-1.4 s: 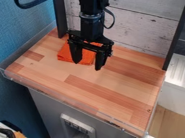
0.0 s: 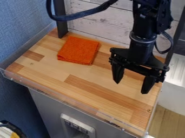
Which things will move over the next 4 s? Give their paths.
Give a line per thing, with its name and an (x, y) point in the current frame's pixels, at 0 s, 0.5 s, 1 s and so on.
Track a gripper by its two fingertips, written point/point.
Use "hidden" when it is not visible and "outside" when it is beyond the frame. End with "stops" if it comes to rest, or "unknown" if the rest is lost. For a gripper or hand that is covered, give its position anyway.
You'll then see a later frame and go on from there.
black robot gripper: (118, 84)/(144, 93) (120, 80)/(147, 90) (120, 81)/(146, 92) (119, 86)/(145, 98) (118, 89)/(144, 100) (118, 91)/(144, 102) (121, 89)/(147, 99) stops

